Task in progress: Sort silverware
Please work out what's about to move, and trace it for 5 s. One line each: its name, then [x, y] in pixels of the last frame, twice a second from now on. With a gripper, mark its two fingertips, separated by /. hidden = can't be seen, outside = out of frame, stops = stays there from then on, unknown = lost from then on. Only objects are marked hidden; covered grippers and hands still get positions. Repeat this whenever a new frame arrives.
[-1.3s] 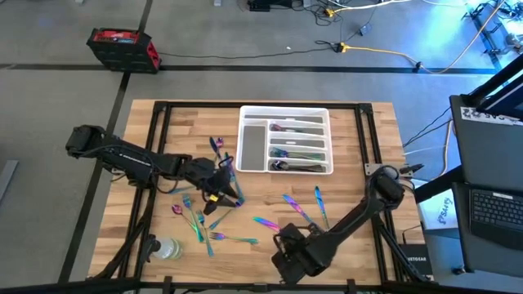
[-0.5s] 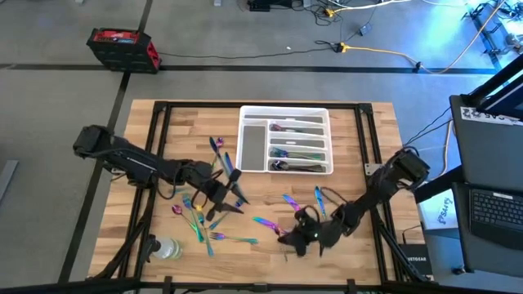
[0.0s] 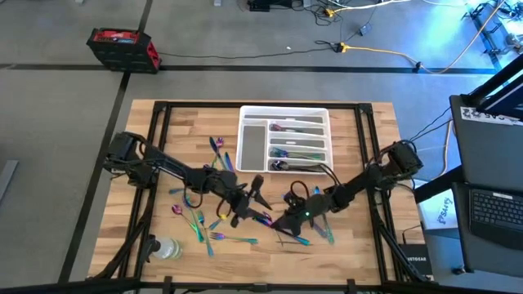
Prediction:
small iridescent spoon: [274, 229] [277, 220] [280, 212] [283, 204] [282, 203] [281, 201] [277, 193] [277, 176] [285, 149] [295, 119] [293, 122]
robot's left gripper: [272, 209]/[267, 217] [274, 198]/[270, 205] [275, 190]/[271, 197] [276, 183]/[273, 190] [277, 185]/[276, 186] [275, 190]/[275, 190] [275, 187]/[275, 187] [277, 181]/[277, 181] [287, 138]/[287, 138] [281, 108]/[281, 108] [281, 118]/[281, 118]
robot's right gripper: [270, 227]/[270, 227] [271, 215]/[271, 215] [280, 203]/[280, 203] [280, 203]/[280, 203] [279, 201]/[279, 201] [279, 200]/[279, 200] [277, 196]/[277, 194] [290, 184]/[290, 179] [308, 165]/[308, 157] [317, 144]/[322, 135] [321, 138]/[328, 130]

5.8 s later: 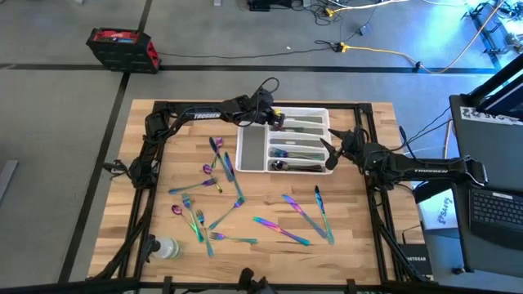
small iridescent fork: [226, 214] [226, 214] [226, 214] [226, 214] [226, 214] [226, 213] [226, 212] [239, 205] [259, 180] [272, 145] [277, 133]
robot's left gripper: [275, 117]/[277, 118] [280, 128]/[281, 131] [268, 163]/[268, 163] [239, 200]/[239, 200] [228, 202]/[234, 210] [225, 199]/[232, 208] [231, 202]/[232, 204] [239, 201]/[239, 201] [263, 175]/[263, 175] [272, 133]/[272, 133] [274, 128]/[274, 128]
robot's right gripper: [321, 138]/[328, 130] [320, 139]/[327, 131] [312, 161]/[315, 150] [301, 167]/[304, 156] [292, 168]/[296, 158] [294, 166]/[298, 157] [293, 167]/[297, 158] [288, 170]/[291, 160] [300, 165]/[305, 157] [292, 173]/[298, 165] [277, 155]/[282, 148]

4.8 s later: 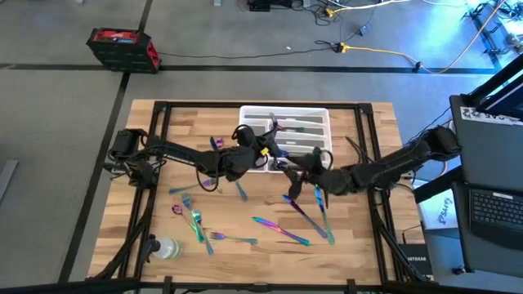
small iridescent fork: [276, 134] [278, 131] [279, 130] [282, 129] [289, 126] [293, 135] [295, 151] [295, 154] [290, 146] [288, 141] [288, 141]
robot's left gripper: [274, 129]/[274, 129] [276, 128]/[276, 128] [278, 125]/[278, 125] [278, 125]/[278, 126] [274, 127]/[281, 129] [261, 135]/[268, 139] [273, 165]/[274, 171] [270, 175]/[270, 181] [270, 174]/[270, 179] stops
robot's right gripper: [280, 165]/[285, 158] [276, 144]/[281, 139] [276, 141]/[279, 139] [277, 140]/[277, 140] [282, 136]/[282, 136] [300, 140]/[300, 140] [297, 155]/[297, 155] [300, 156]/[300, 156] [299, 153]/[299, 153] [295, 137]/[295, 137] [296, 136]/[296, 136]

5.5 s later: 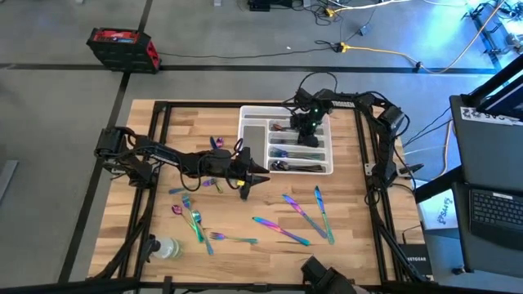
robot's right gripper: [298, 143]/[298, 143] [298, 144]/[298, 144] [298, 145]/[298, 141] [295, 144]/[294, 141] [294, 140]/[294, 138] [285, 135]/[285, 135] [278, 137]/[278, 137] [278, 138]/[278, 138] [278, 137]/[278, 137] stops

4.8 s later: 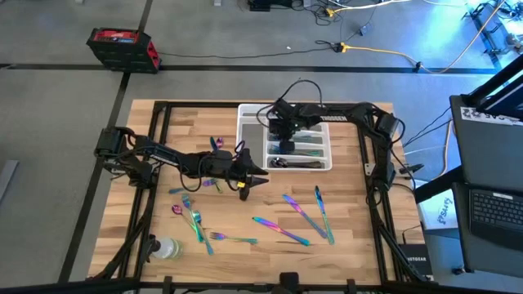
large iridescent fork: [194, 186] [194, 186] [194, 186] [194, 186] [194, 187] [197, 177] [205, 147] [218, 130] [241, 130] [263, 130] [264, 130]
robot's left gripper: [268, 173]/[268, 179] [258, 169]/[258, 176] [207, 170]/[209, 175] [197, 178]/[199, 189] [197, 183]/[199, 190] [200, 189]/[200, 189] [213, 158]/[213, 158] [224, 126]/[224, 126] [258, 132]/[258, 132] [264, 128]/[264, 128] [264, 129]/[264, 129]
robot's right gripper: [277, 136]/[277, 136] [270, 131]/[270, 131] [270, 145]/[270, 145] [271, 153]/[274, 145] [272, 154]/[276, 146] [272, 154]/[276, 147] [278, 143]/[280, 138] [280, 152]/[282, 146] [264, 148]/[266, 143] [265, 140]/[268, 136] [268, 137]/[268, 137]

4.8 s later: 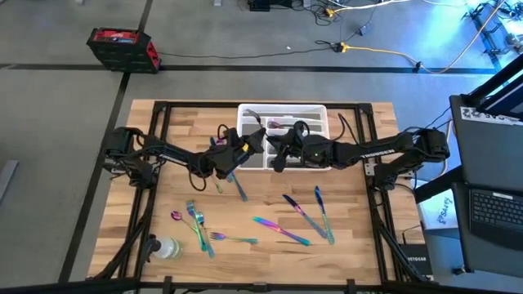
large iridescent fork: [263, 130] [265, 129] [277, 136] [296, 149] stops
robot's left gripper: [264, 128]/[264, 128] [265, 130]/[266, 130] [264, 133]/[269, 134] [274, 151]/[278, 162] [277, 158]/[279, 170] stops
robot's right gripper: [267, 138]/[267, 138] [268, 136]/[268, 136] [286, 120]/[286, 120] [305, 153]/[305, 153] [300, 156]/[300, 156] [299, 150]/[299, 150] stops

